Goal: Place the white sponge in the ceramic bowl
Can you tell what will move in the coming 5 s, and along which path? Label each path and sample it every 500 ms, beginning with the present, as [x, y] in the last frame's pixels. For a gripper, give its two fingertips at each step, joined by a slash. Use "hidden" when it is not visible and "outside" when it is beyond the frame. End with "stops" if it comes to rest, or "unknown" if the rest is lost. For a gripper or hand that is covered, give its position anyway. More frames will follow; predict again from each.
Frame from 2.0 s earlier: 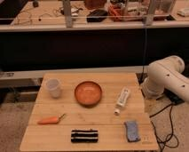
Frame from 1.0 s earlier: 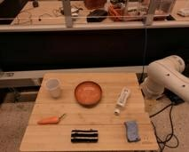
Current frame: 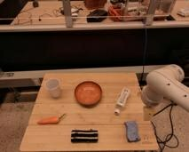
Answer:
robot's right gripper: [146, 121]/[140, 98] [145, 126]/[136, 103] [144, 130]/[133, 107] [142, 133]/[131, 111] [142, 135]/[128, 113] [142, 137]/[127, 115] [144, 140]/[128, 119] [144, 141]/[128, 121] [144, 142]/[128, 122] [144, 144]/[128, 123] [144, 145]/[129, 124]

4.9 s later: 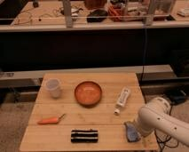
blue-grey sponge: [132, 131] [132, 131] [132, 131] [132, 131] [132, 132] [132, 132] [132, 133] [133, 135] [133, 136] stops
robot's right gripper: [145, 145]/[129, 124] [144, 146]/[129, 125] [144, 146]/[129, 126] [144, 146]/[130, 127] [144, 147]/[130, 127] [142, 146]/[131, 129] [140, 144]/[133, 133] [141, 146]/[132, 131] [138, 140]/[135, 137] [139, 142]/[135, 136] [140, 144]/[133, 134]

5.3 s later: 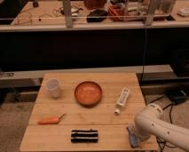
blue-grey sponge: [133, 137] [134, 137] [134, 137] [134, 138] [134, 138] [134, 138] [134, 138] [132, 133] [131, 131] [130, 127] [128, 122]
robot's right gripper: [140, 144]/[134, 135] [139, 144]/[134, 135] [140, 145]/[133, 135] [140, 145]/[134, 136] [140, 146]/[134, 136] [140, 145]/[135, 137] [139, 142]/[136, 138] [138, 139]/[137, 138] [138, 137]/[137, 136] [139, 134]/[138, 132] [136, 130]/[135, 129]

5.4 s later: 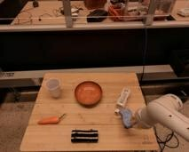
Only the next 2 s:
blue-grey sponge: [127, 118] [123, 110] [118, 99] [109, 91] [99, 84]
robot's right gripper: [134, 123]/[133, 122] [130, 114]/[130, 113] [125, 102]/[124, 101] [118, 92]/[117, 91] [105, 88]/[104, 87]

